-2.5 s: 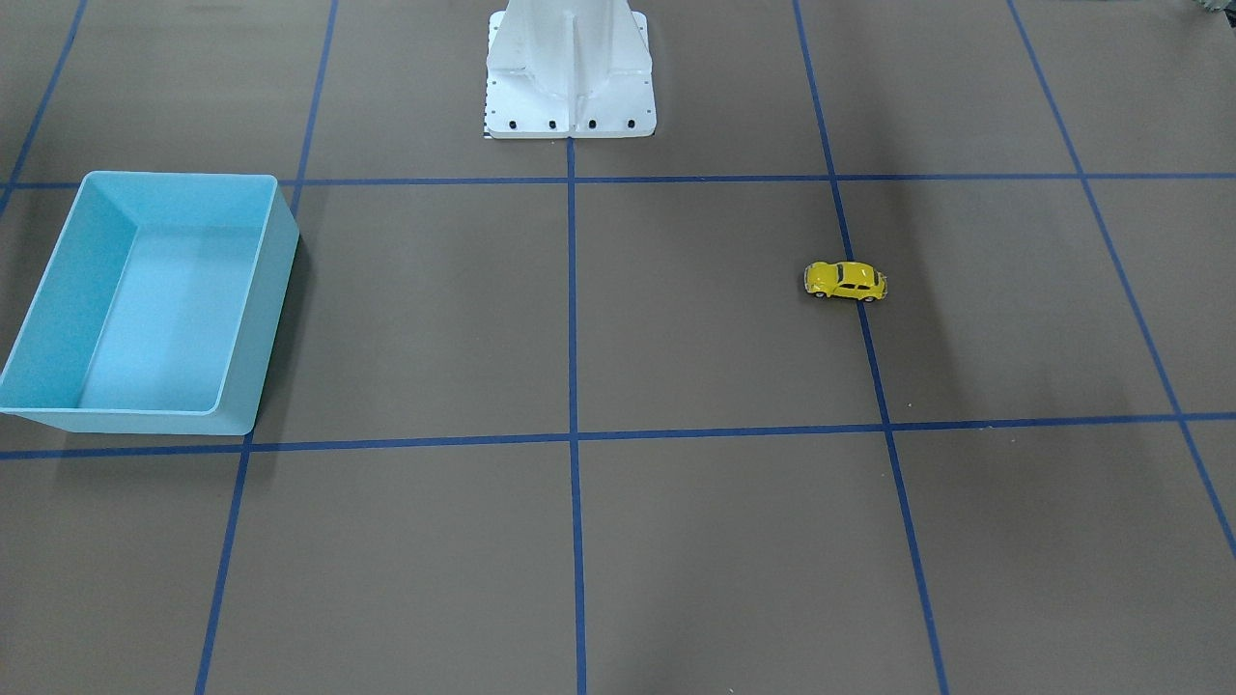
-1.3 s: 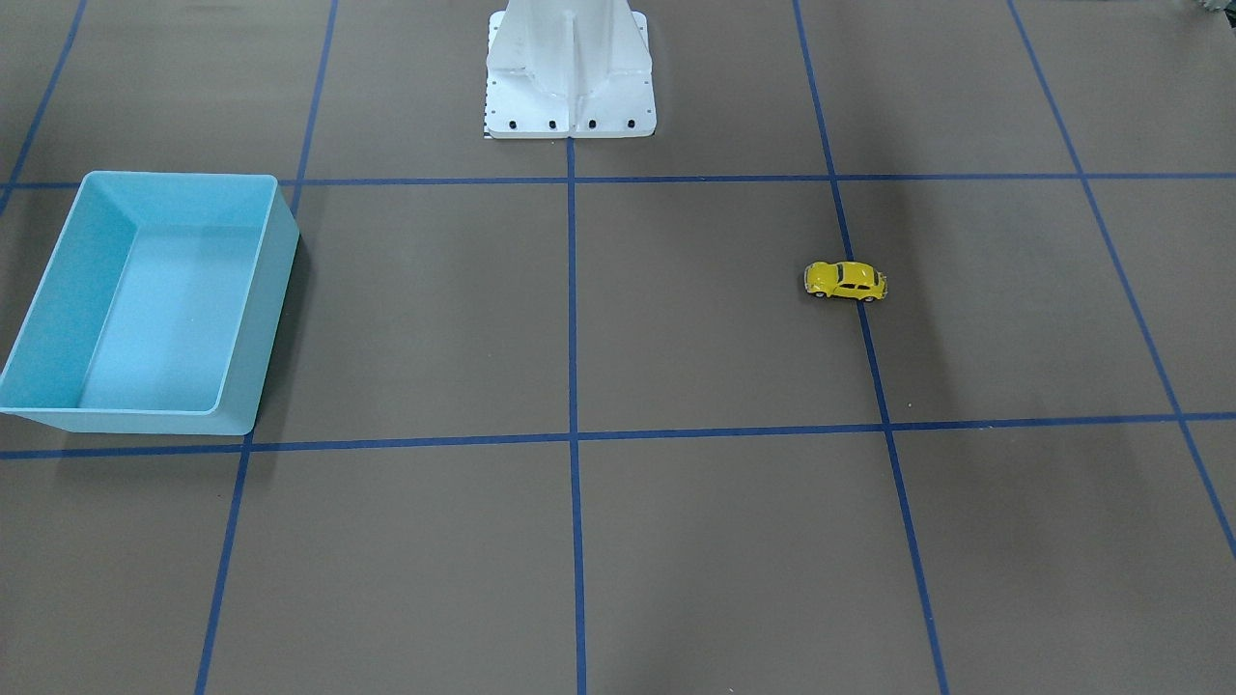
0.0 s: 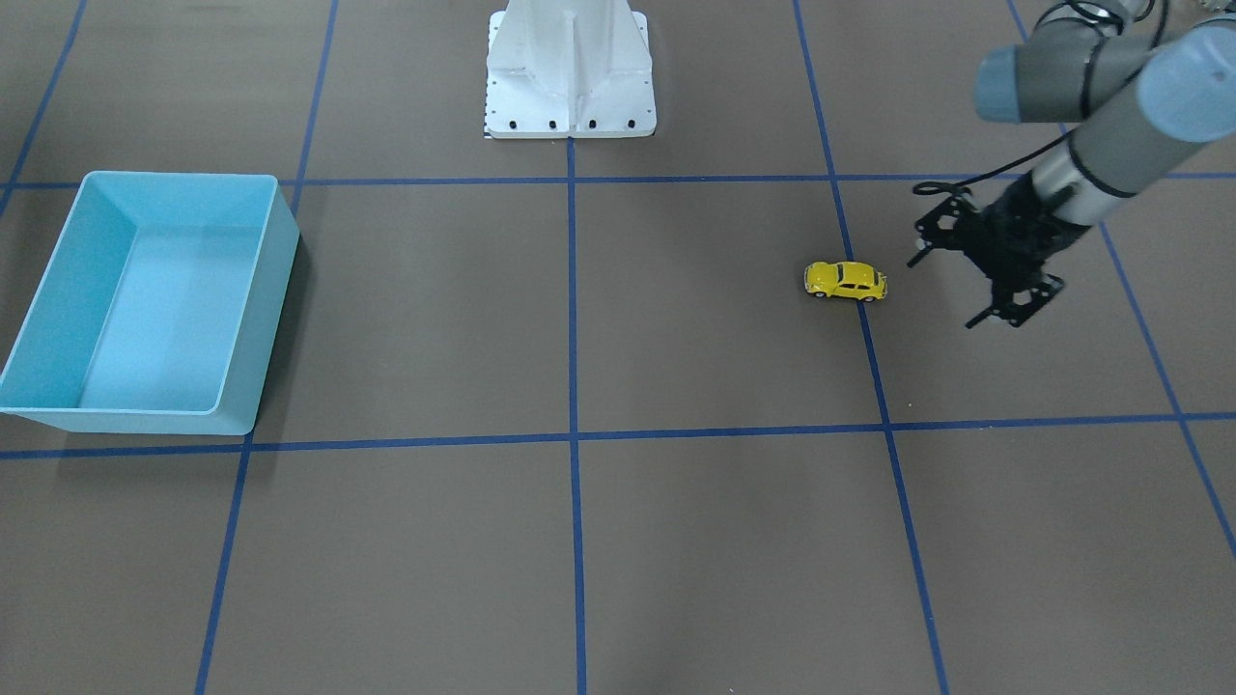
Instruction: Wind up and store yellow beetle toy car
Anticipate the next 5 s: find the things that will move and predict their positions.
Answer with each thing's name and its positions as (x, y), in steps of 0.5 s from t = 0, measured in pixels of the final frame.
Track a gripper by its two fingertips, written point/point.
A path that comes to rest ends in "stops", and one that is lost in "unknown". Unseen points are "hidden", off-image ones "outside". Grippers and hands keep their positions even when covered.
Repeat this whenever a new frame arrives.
robot's left gripper: (983, 324)/(928, 269) (830, 288)/(795, 230) (814, 277)/(801, 221) (825, 279)/(816, 225) (820, 290)/(814, 238) (825, 302)/(821, 251) (827, 304)/(822, 256) (826, 302)/(822, 265) (823, 296)/(821, 268) (819, 299)/(813, 271) (812, 298)/(806, 270)

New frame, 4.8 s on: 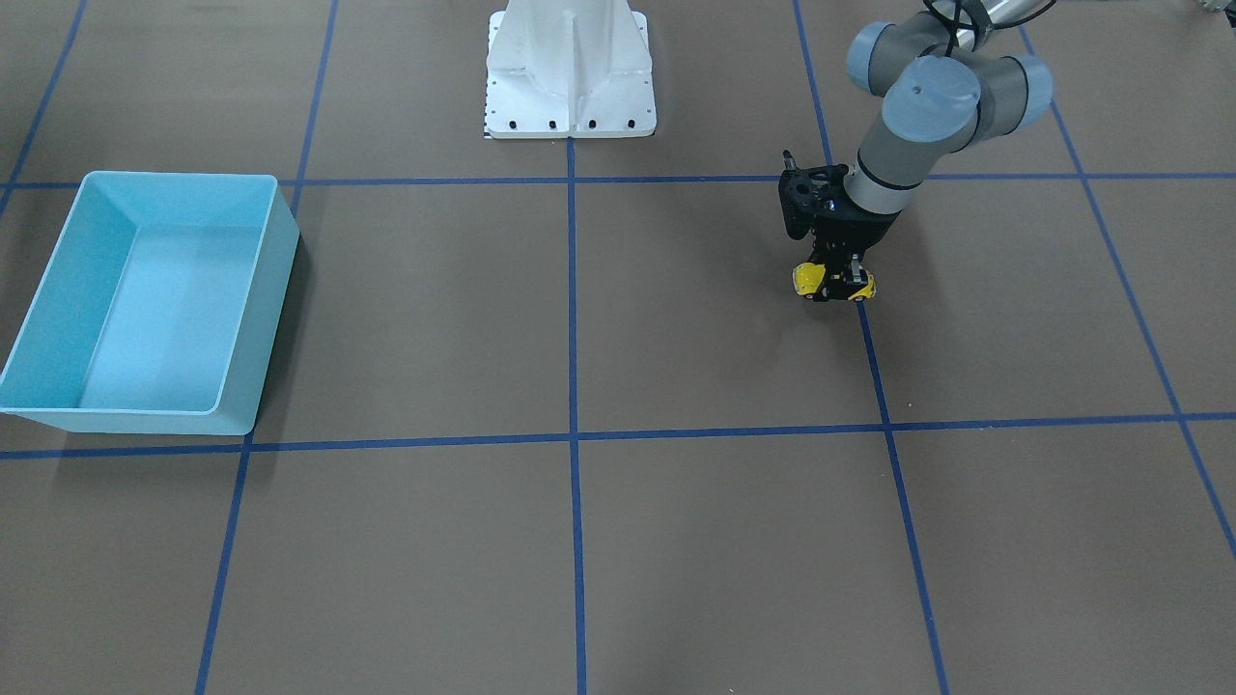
yellow beetle toy car: (834, 282) (824, 282) (825, 286) (827, 290) (829, 292) (833, 292) (837, 290) (850, 288) (860, 287) (867, 287) (874, 286)
robot's left gripper: (815, 298)/(809, 270) (805, 298)/(800, 270) (804, 300)/(799, 272) (809, 306)/(803, 279) (811, 310)/(805, 282) (812, 310)/(806, 283) (818, 306)/(812, 279) (830, 303)/(824, 276) (844, 303)/(837, 275) (851, 301)/(845, 273) (857, 303)/(850, 275)

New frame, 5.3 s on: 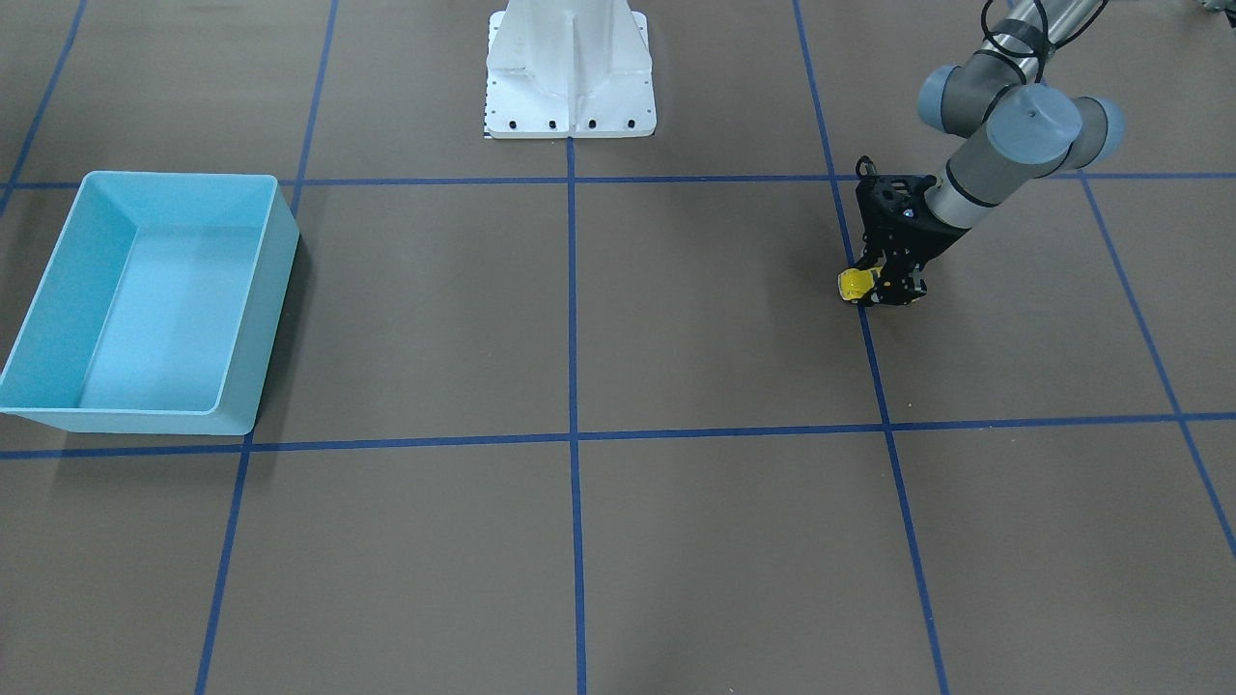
yellow beetle toy car: (879, 286) (887, 285) (896, 284) (898, 283) (897, 283) (896, 282) (720, 280) (504, 277) (371, 274) (357, 273) (343, 272)
robot's left gripper: (861, 303)/(855, 276) (867, 302)/(861, 275) (872, 302)/(865, 275) (880, 298)/(873, 270) (882, 297)/(875, 270) (890, 302)/(881, 264) (908, 309)/(893, 258) (1007, 327)/(974, 271) (1188, 313)/(1118, 276) outside outside

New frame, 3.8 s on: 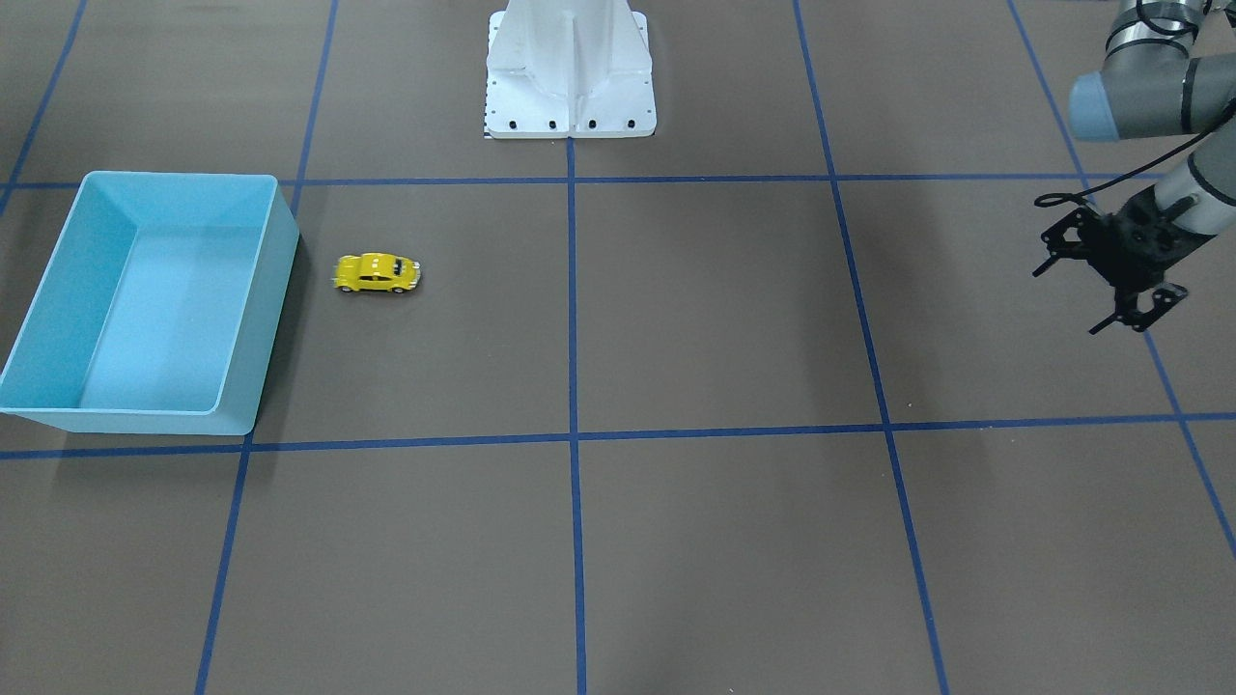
yellow beetle toy car: (377, 274) (363, 273) (349, 273) (338, 272) stops
robot's left gripper: (1110, 327)/(1054, 277) outside/(1194, 272) outside outside outside stops
robot's right gripper: outside outside outside outside (230, 227)/(164, 292) (258, 214)/(222, 276) (307, 217)/(278, 278) (361, 215)/(341, 272) (373, 223)/(365, 275) (363, 236)/(352, 288) (363, 232)/(354, 285)

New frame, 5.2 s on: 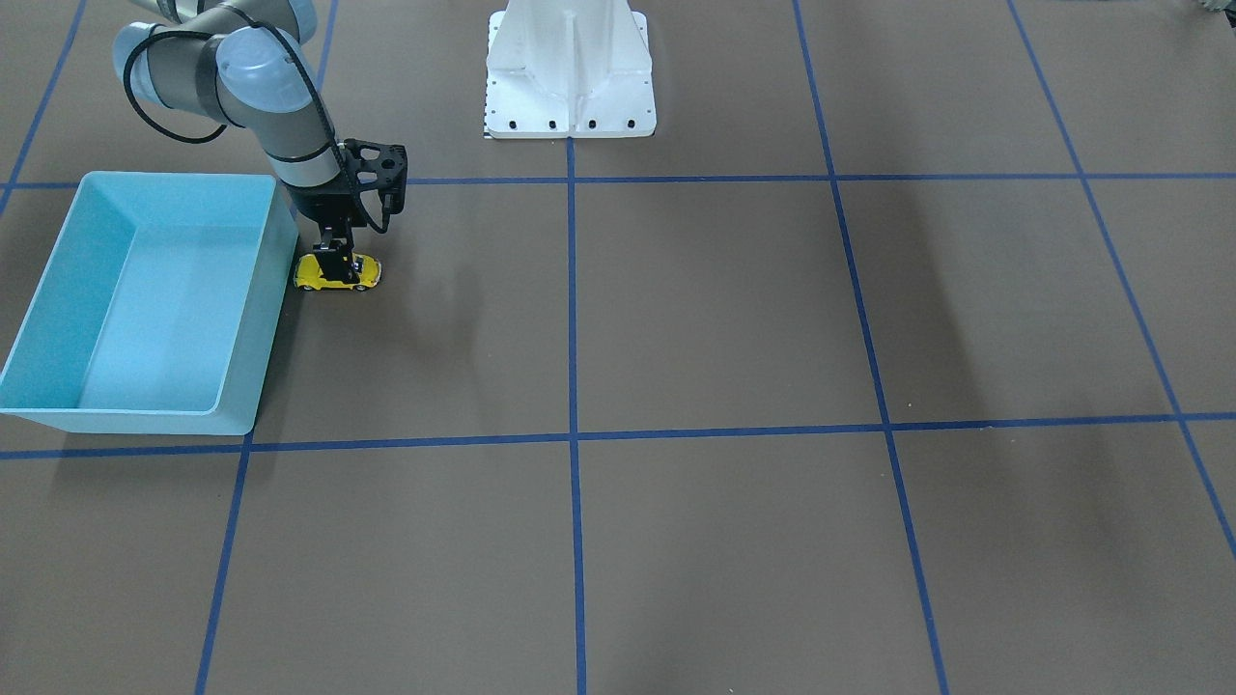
yellow beetle toy car: (338, 272) (336, 272) (333, 272) (332, 271) (332, 267) (334, 260) (285, 263) (211, 272) (151, 284) (164, 308) (177, 316)
robot's right gripper: (359, 231)/(350, 283) (354, 232)/(345, 284) (346, 233)/(336, 284) (341, 237)/(330, 288) (342, 245)/(333, 287) (341, 251)/(334, 277) (353, 241)/(344, 269) (288, 250)/(280, 282) (149, 256)/(142, 290) (148, 284)/(145, 314) (200, 301)/(198, 329)

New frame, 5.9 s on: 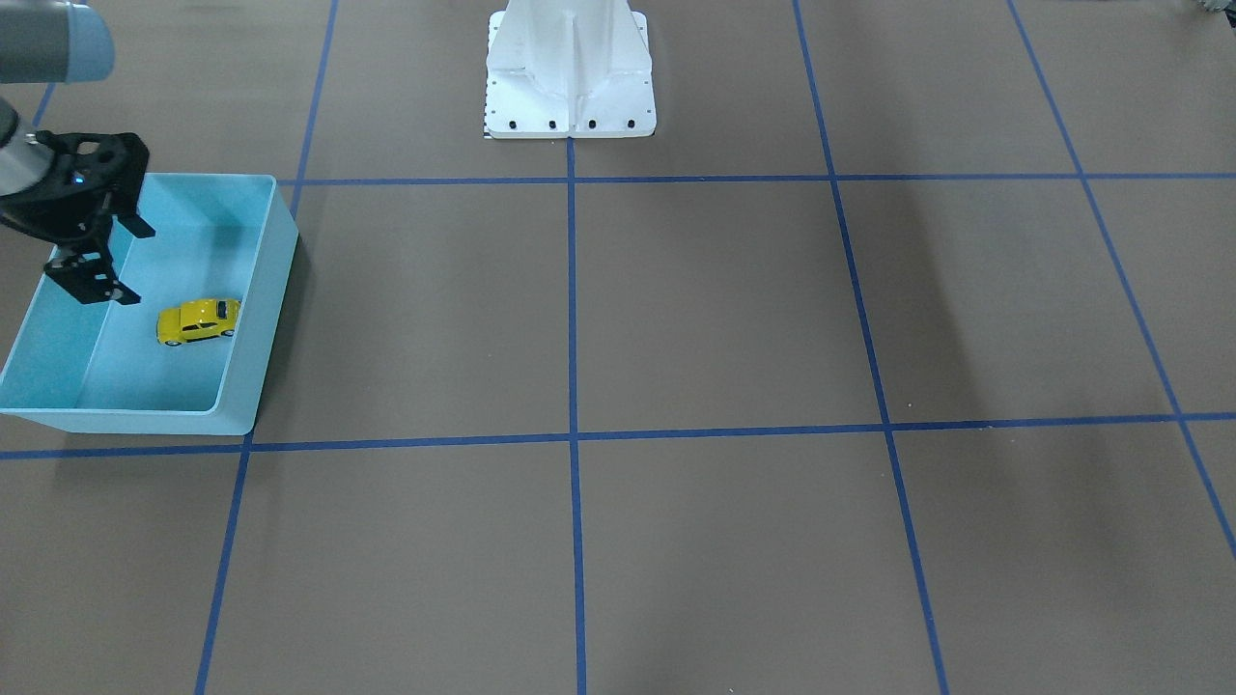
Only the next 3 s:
robot's right gripper: (138, 235)/(120, 297) outside outside outside outside stops

